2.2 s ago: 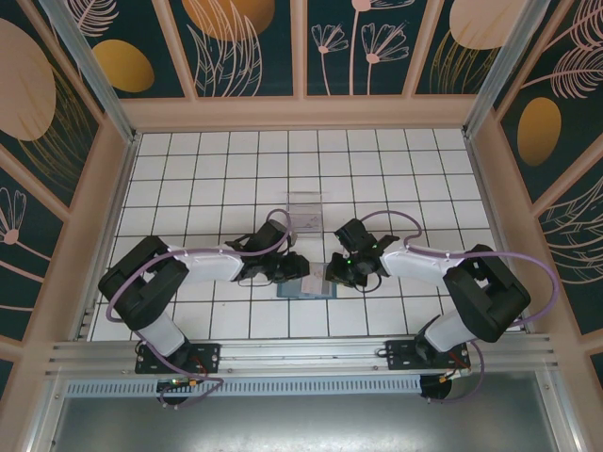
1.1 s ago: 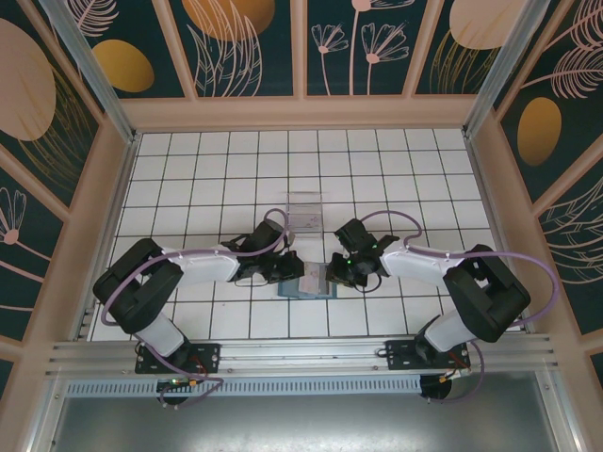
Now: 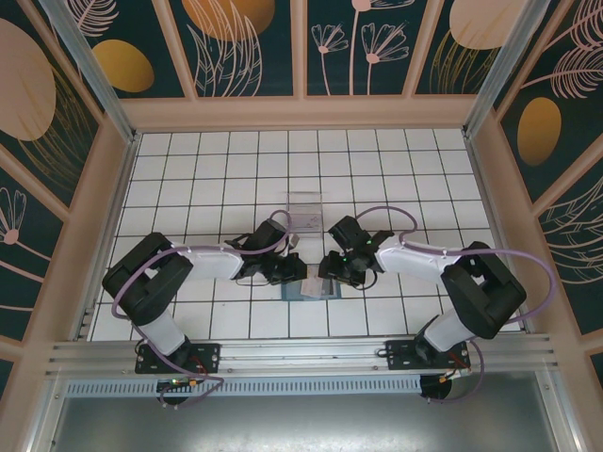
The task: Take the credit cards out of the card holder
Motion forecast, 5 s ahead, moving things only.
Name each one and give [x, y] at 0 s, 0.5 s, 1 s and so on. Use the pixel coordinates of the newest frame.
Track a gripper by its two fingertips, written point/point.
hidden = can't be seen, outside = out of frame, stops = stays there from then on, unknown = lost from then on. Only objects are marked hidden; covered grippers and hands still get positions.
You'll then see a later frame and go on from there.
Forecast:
pale pink credit card: [312, 282] [310, 281] [309, 281] [305, 266] [300, 241] [304, 220] [301, 223] [299, 224] [303, 219] [305, 221] [307, 222]
robot's left gripper: [305, 277]/[307, 277] [305, 278]/[307, 277] [303, 277]/[305, 276] [296, 270]/[297, 269] [293, 244]/[294, 244] [297, 207]/[298, 207] [303, 215]/[303, 216] [302, 221]/[302, 222] [309, 212]/[309, 212] [310, 218]/[310, 219] [312, 220]/[312, 221]
robot's right gripper: [324, 276]/[339, 280] [329, 278]/[339, 280] [331, 279]/[338, 280] [331, 278]/[337, 280] [330, 278]/[338, 279] [330, 272]/[339, 273] [342, 262]/[351, 265] [345, 265]/[353, 267] stops

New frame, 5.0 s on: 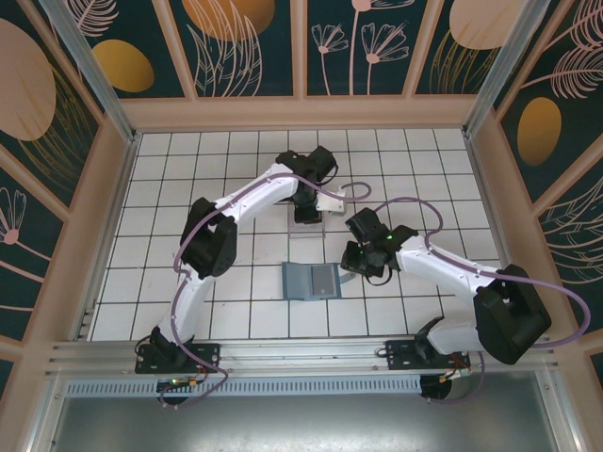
robot's left gripper: [312, 220]/[312, 221] [309, 213]/[310, 220] [308, 203]/[312, 210] [301, 213]/[310, 215] [322, 241]/[330, 242] [324, 275]/[335, 275] [319, 281]/[332, 282] [319, 282]/[333, 282] [321, 282]/[329, 282] [310, 279]/[319, 279] [302, 273]/[310, 273]
robot's right gripper: [347, 265]/[355, 267] [347, 265]/[355, 268] [346, 265]/[354, 268] [346, 264]/[353, 267] [349, 261]/[356, 263] [361, 260]/[369, 262] [364, 262]/[371, 265] [363, 262]/[371, 265] [363, 263]/[371, 265] [362, 262]/[369, 264] [356, 259]/[363, 261]

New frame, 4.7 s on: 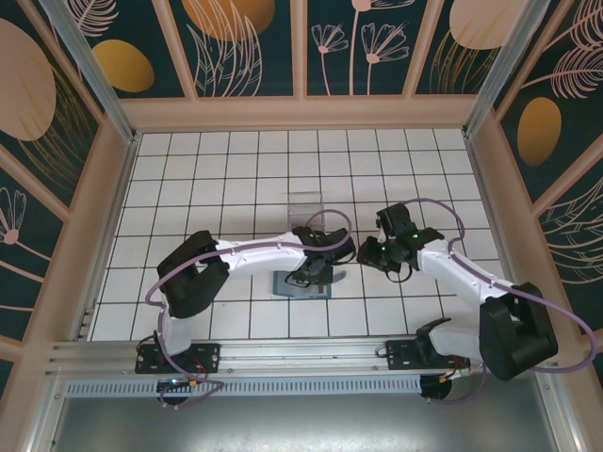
robot's left gripper: [308, 277]/[317, 277] [298, 272]/[307, 272] [280, 272]/[288, 272] [260, 277]/[268, 277] [293, 261]/[303, 262] [306, 277]/[311, 277] [301, 282]/[304, 282] [302, 276]/[307, 276] [300, 270]/[307, 269] [300, 274]/[307, 273] [298, 277]/[305, 276]
robot's right gripper: [361, 259]/[368, 262] [354, 258]/[361, 261] [346, 254]/[353, 256] [335, 256]/[342, 258] [331, 257]/[339, 259] [332, 255]/[339, 258] [329, 258]/[337, 260] [326, 264]/[334, 265] [321, 270]/[329, 272] stops

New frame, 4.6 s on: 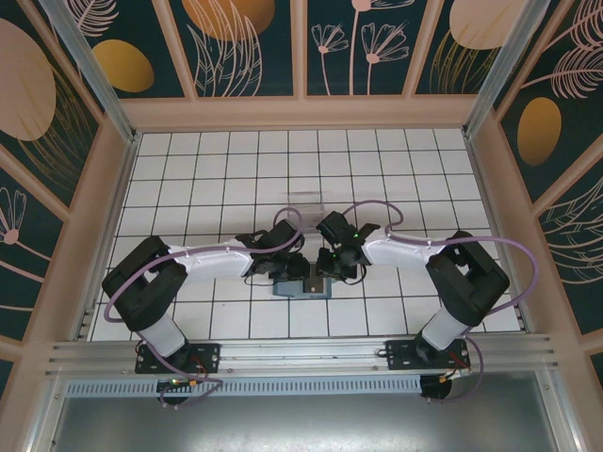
black credit card: [313, 278] [310, 278] [307, 278] [305, 278] [304, 278] [304, 278] [304, 278] [304, 278] [297, 274] [292, 265] [294, 244]
robot's left gripper: [299, 275]/[306, 274] [298, 277]/[305, 277] [297, 277]/[302, 276] [291, 276]/[296, 275] [290, 276]/[298, 274] [294, 277]/[301, 275] [293, 279]/[300, 277] [296, 278]/[300, 277] [290, 275]/[291, 275] [286, 265]/[286, 265] [288, 245]/[289, 246]

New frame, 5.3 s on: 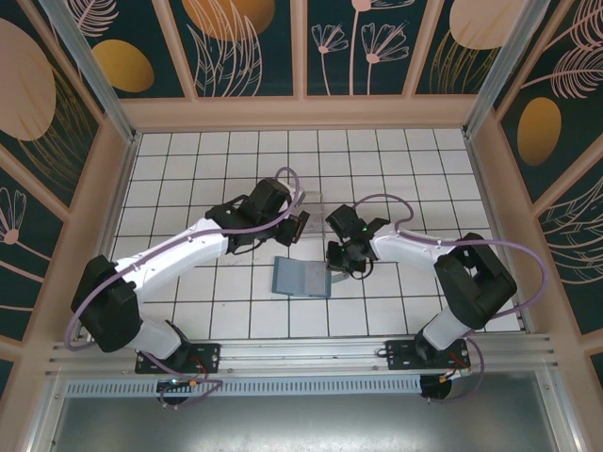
black credit card: [300, 227] [310, 211] [307, 209] [301, 196] stops
robot's left gripper: [295, 225]/[295, 225] [309, 208]/[309, 208] [307, 202]/[308, 203] [301, 193]/[301, 194] [303, 195]/[303, 195] [304, 195]/[304, 195] [306, 198]/[306, 199] [306, 191]/[306, 196] [310, 179]/[311, 187] [295, 176]/[302, 183] [279, 202]/[288, 205]
robot's right gripper: [333, 267]/[336, 268] [339, 255]/[343, 256] [346, 248]/[350, 249] [348, 246]/[351, 247] [352, 251]/[356, 252] [353, 254]/[357, 255] [353, 254]/[357, 255] [353, 254]/[357, 255] [353, 254]/[357, 255] [344, 260]/[350, 262] [339, 265]/[345, 266]

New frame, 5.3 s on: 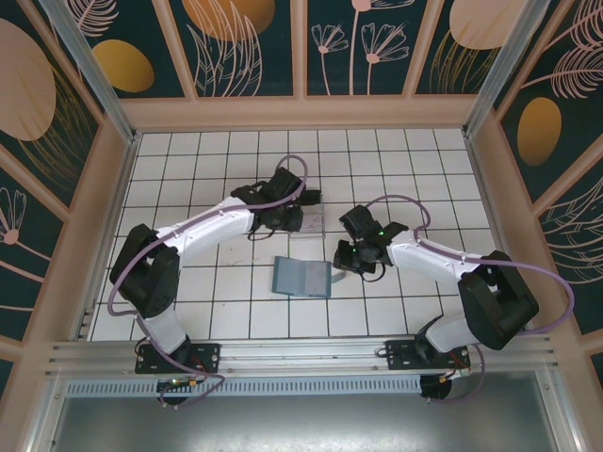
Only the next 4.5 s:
robot's left gripper: [289, 220]/[296, 221] [305, 255]/[312, 255] [309, 277]/[319, 277] [309, 280]/[323, 281] [309, 280]/[325, 281] [311, 280]/[323, 281] [307, 279]/[316, 280] [298, 274]/[309, 275] [292, 270]/[302, 271] [273, 271]/[283, 272]
robot's right gripper: [339, 265]/[345, 266] [341, 263]/[347, 265] [357, 249]/[363, 251] [355, 251]/[360, 253] [355, 253]/[360, 256] [356, 254]/[361, 257] [356, 254]/[361, 257] [356, 254]/[361, 257] [353, 253]/[359, 255] [344, 251]/[350, 253]

